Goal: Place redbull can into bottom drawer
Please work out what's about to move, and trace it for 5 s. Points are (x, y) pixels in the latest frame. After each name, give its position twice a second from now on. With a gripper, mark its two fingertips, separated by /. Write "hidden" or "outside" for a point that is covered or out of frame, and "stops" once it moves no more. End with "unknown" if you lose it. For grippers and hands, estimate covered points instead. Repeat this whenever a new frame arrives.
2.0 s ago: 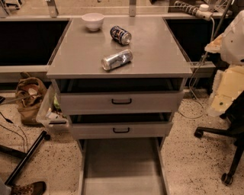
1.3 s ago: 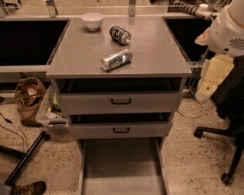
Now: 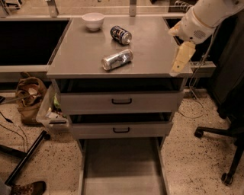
white gripper with yellow fingers: (173, 74)/(169, 32) (157, 68)/(153, 29) (144, 64)/(139, 28) (134, 63)/(128, 27) (127, 63)/(120, 28) (123, 63)/(116, 30) (126, 66)/(119, 34) (126, 68)/(120, 36) (126, 69)/(119, 41) (125, 68)/(120, 45) (125, 62)/(122, 45)

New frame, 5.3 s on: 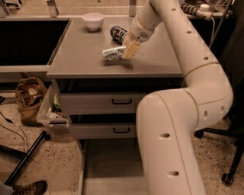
silver Red Bull can: (118, 53) (129, 34) (138, 14) (136, 8) (125, 35) (123, 44) (122, 61) (122, 83) (122, 104) (114, 117) (107, 132)
white gripper with yellow fingers: (124, 58)/(123, 45) (137, 41)/(138, 26) (146, 22)/(149, 10) (145, 19)/(148, 2) (135, 48)/(138, 22) (131, 56)/(134, 31) (130, 73)/(132, 50) (128, 93)/(131, 72) (127, 114)/(130, 95) (119, 127)/(122, 109) (111, 140)/(115, 124)

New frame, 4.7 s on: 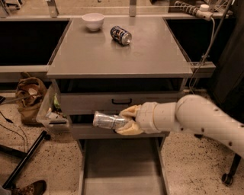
silver Red Bull can: (112, 122) (105, 136) (104, 143) (108, 147) (108, 155) (107, 165) (105, 175) (105, 176) (106, 176) (109, 177) (112, 177)
white gripper with yellow fingers: (117, 131)/(120, 114) (109, 145)/(112, 129) (108, 151)/(111, 137) (111, 154)/(114, 141) (111, 162)/(114, 149) (109, 172)/(113, 160) (108, 182)/(112, 171) (107, 183)/(112, 172) (108, 183)/(113, 173) (110, 184)/(115, 175) (112, 184)/(118, 176)

